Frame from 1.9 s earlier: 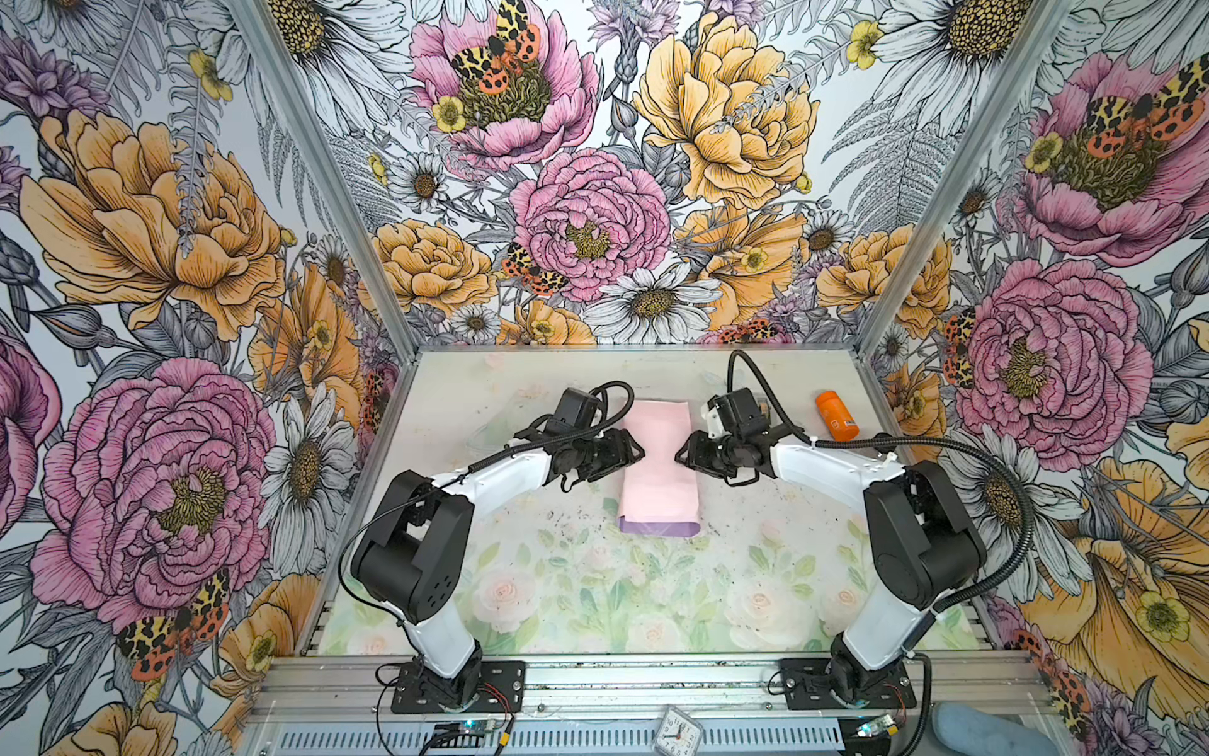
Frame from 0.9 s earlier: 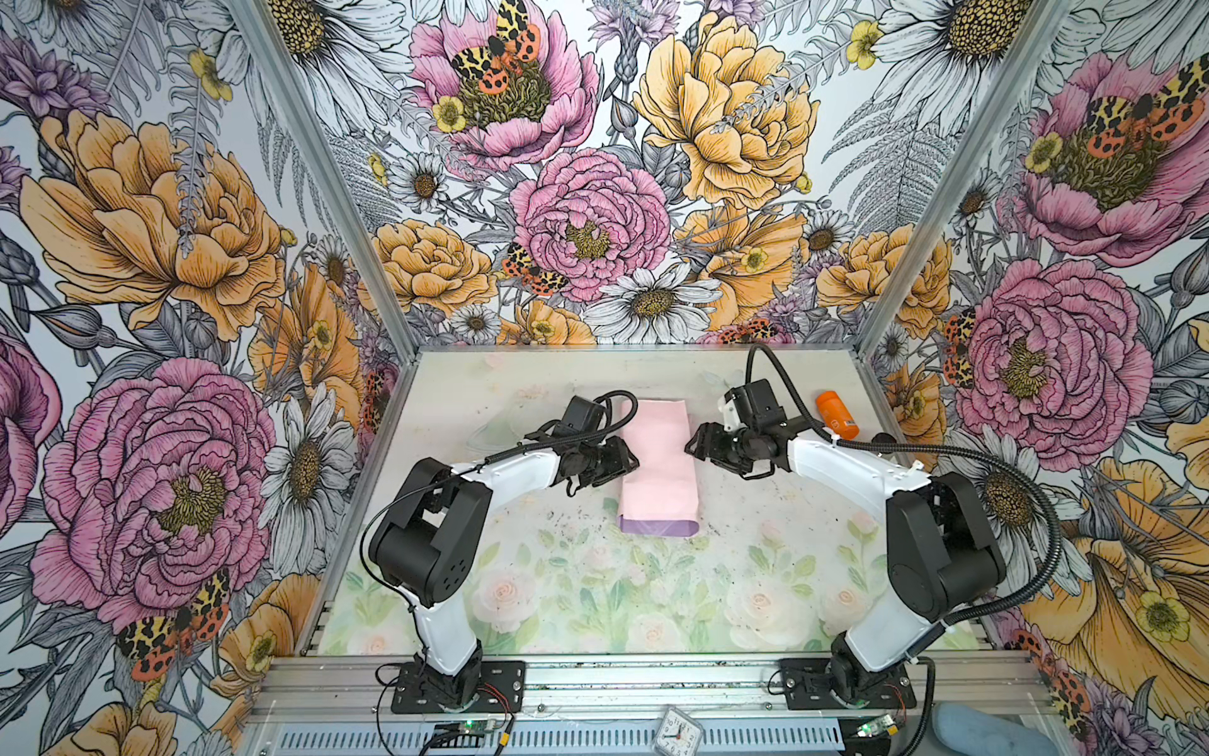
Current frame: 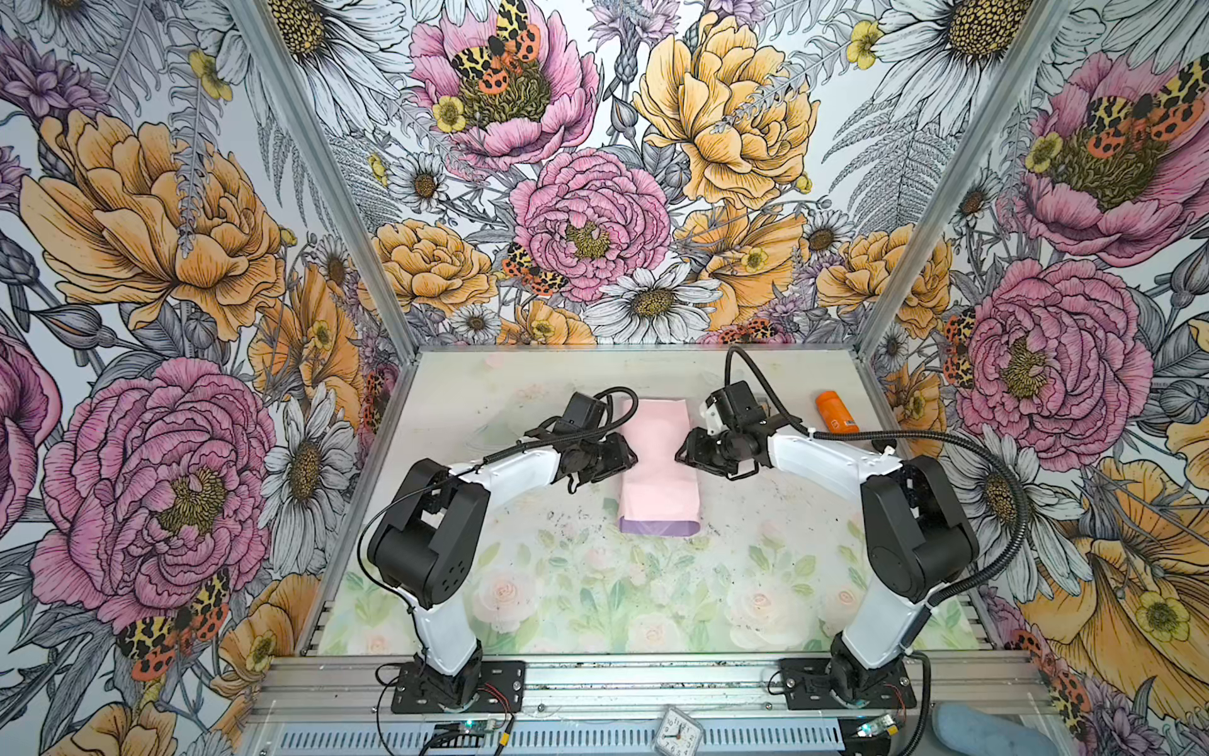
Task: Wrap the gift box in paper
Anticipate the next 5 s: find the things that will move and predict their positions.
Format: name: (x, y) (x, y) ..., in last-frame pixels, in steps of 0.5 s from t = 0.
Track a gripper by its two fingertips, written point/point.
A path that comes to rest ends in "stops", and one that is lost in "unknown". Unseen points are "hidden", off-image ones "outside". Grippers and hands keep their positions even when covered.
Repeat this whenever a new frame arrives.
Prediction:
robot's left gripper: (619, 467)/(637, 460) (620, 468)/(636, 462) (603, 467)/(620, 460) (624, 440)/(636, 437) (646, 456)/(653, 455) (646, 455)/(652, 454) (655, 444)/(661, 443) (654, 454)/(658, 453) stops
robot's right gripper: (677, 457)/(694, 462) (679, 452)/(700, 460) (669, 460)/(681, 464) (668, 460)/(680, 464) (671, 456)/(692, 462) (674, 461)/(688, 466) (675, 461)/(687, 466) (710, 427)/(727, 431) (776, 415)/(789, 419) (770, 418)/(780, 420) (766, 424)/(776, 427)

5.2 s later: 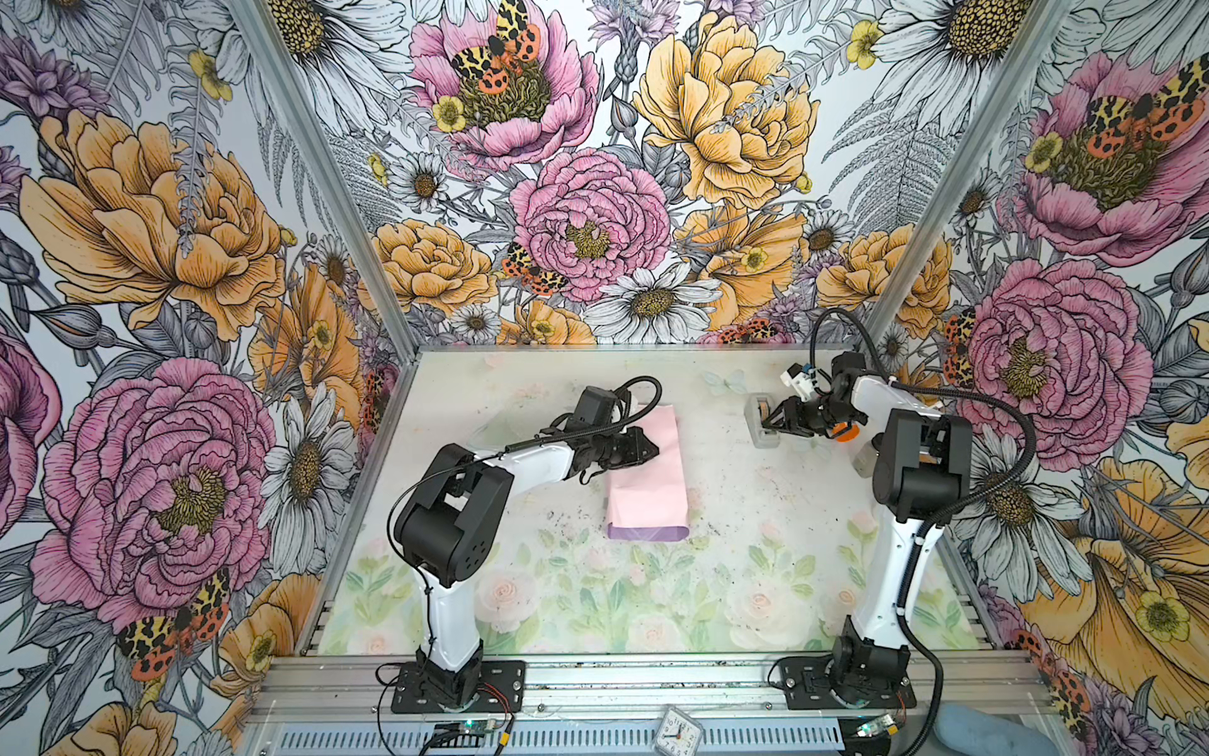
piece of clear tape: (765, 425) (765, 425) (765, 425) (765, 425) (765, 425) (765, 424) (767, 420) (770, 431) (771, 444) (771, 452) (772, 457)
robot's right gripper: (765, 425)/(774, 428) (764, 424)/(771, 427) (761, 423)/(766, 426) (760, 424)/(764, 426) (762, 424)/(764, 425) (763, 424)/(764, 424) (768, 417)/(769, 417) (773, 430)/(774, 430) (772, 451)/(772, 452) (771, 461)/(771, 461) (772, 462)/(772, 462)

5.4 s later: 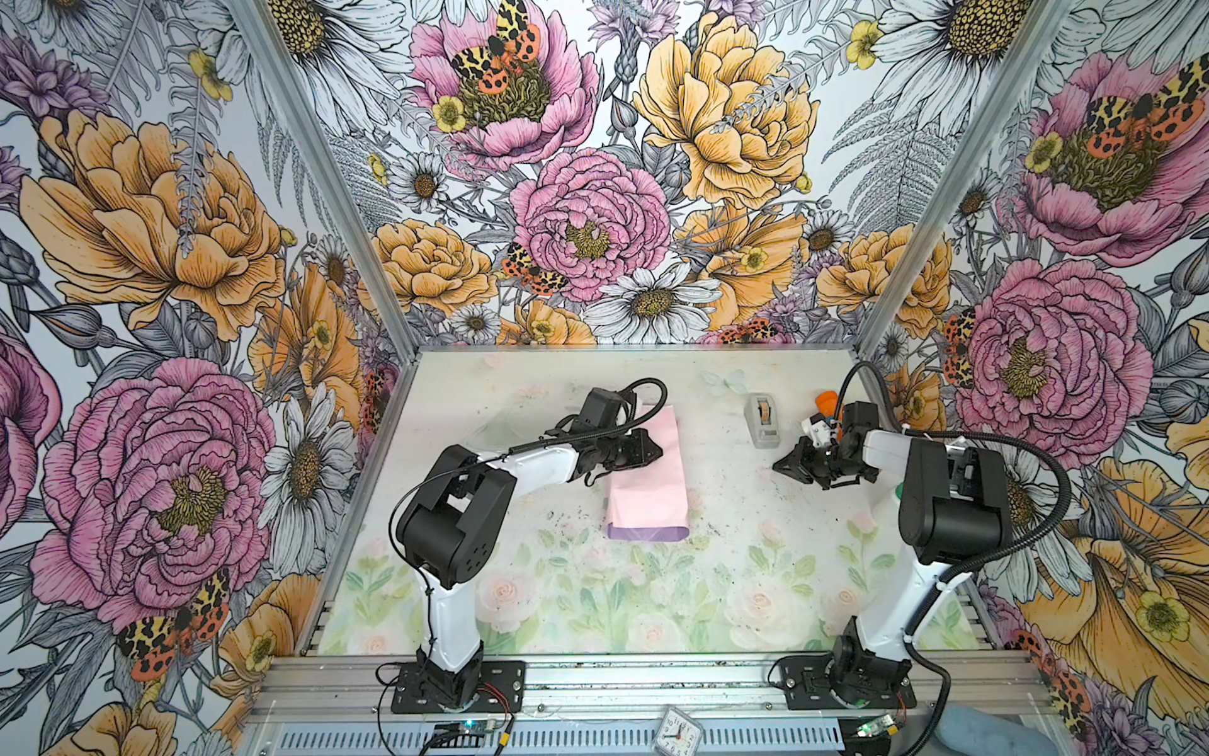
piece of clear tape: (773, 461) (774, 459) (777, 461) (781, 449) (727, 435) (682, 448) (678, 463) (680, 469) stops
robot's right gripper: (775, 467)/(775, 467) (780, 466)/(781, 466) (783, 465)/(783, 466) (789, 468)/(789, 468) (729, 415)/(730, 415) (681, 455)/(682, 455) (683, 464)/(683, 464) (688, 472)/(689, 472) stops

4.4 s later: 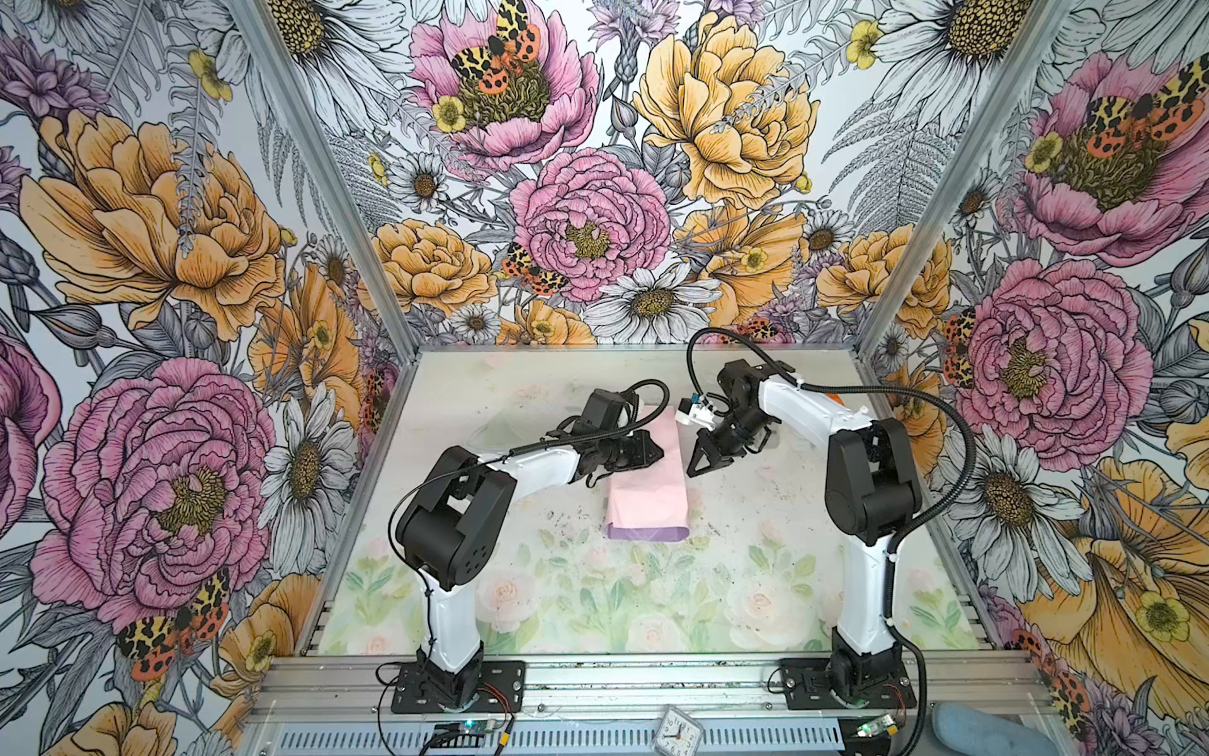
robot's right gripper: (691, 475)/(691, 475) (691, 477)/(691, 477) (690, 476)/(691, 476) (688, 475)/(693, 474) (684, 468)/(694, 467) (681, 460)/(694, 458) (678, 458)/(691, 456) (676, 460)/(688, 459) (689, 451)/(697, 449) (691, 452)/(692, 452) (679, 446)/(680, 446)

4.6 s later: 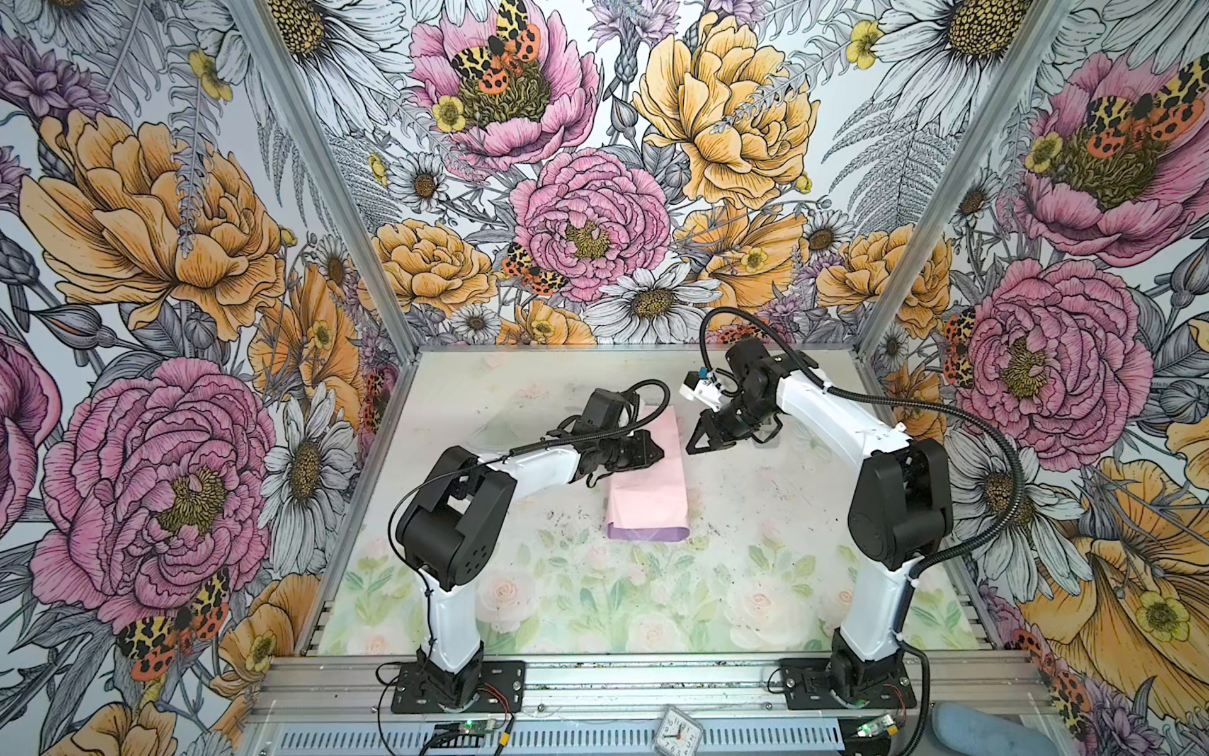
robot's right gripper: (690, 450)/(691, 450) (679, 450)/(679, 450) (681, 458)/(682, 458) (682, 460)/(682, 460) (681, 461)/(682, 461) (682, 462)/(682, 462) (683, 464)/(683, 464) (684, 465)/(688, 464) (692, 471)/(697, 470) (714, 469)/(724, 467) (698, 447)/(699, 447)

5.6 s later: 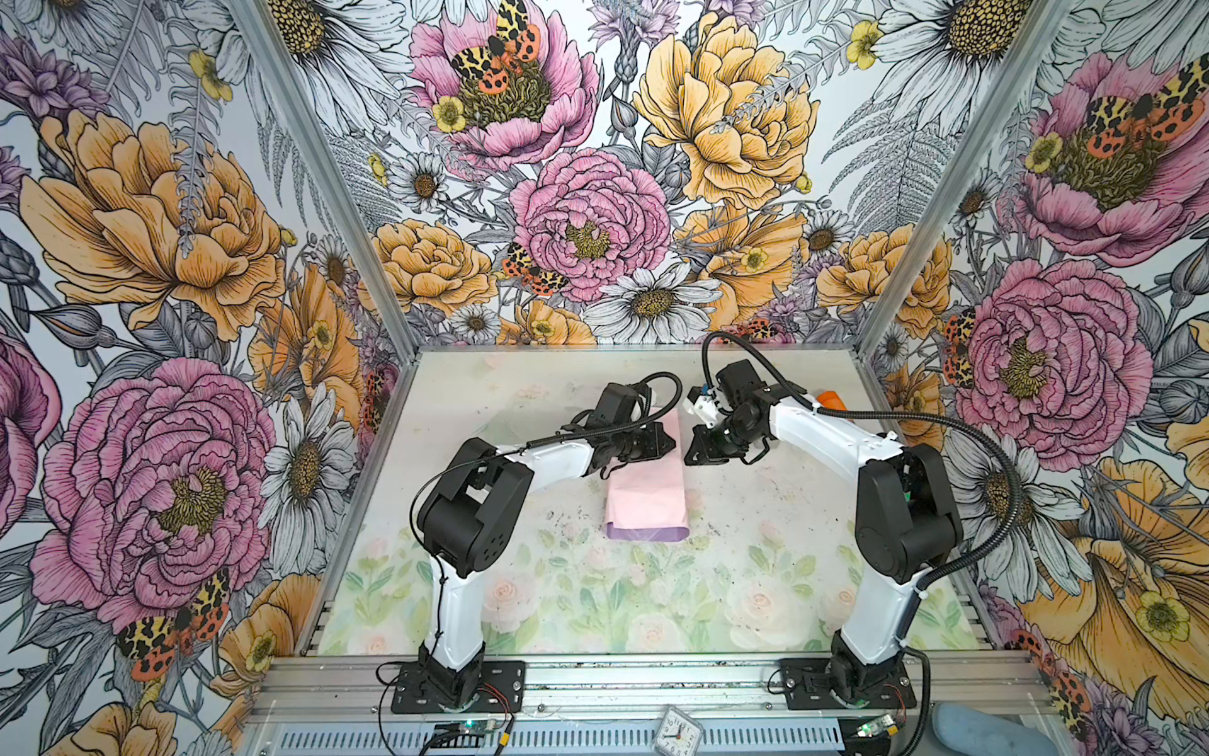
robot's left gripper: (672, 445)/(675, 445) (672, 445)/(675, 445) (672, 445)/(675, 445) (672, 446)/(675, 445) (672, 446)/(675, 445) (672, 446)/(675, 445) (672, 446)/(675, 445) (672, 446)/(675, 445) (670, 441)/(679, 440) (595, 424)/(617, 414) (604, 470)/(623, 462)
robot's right gripper: (688, 461)/(688, 461) (686, 463)/(686, 463) (683, 466)/(684, 466) (680, 461)/(680, 461) (680, 463)/(681, 463) (706, 441)/(707, 441) (683, 459)/(684, 459) (678, 465)/(678, 465) (695, 431)/(704, 433) (669, 448)/(691, 452) (663, 460)/(684, 464)

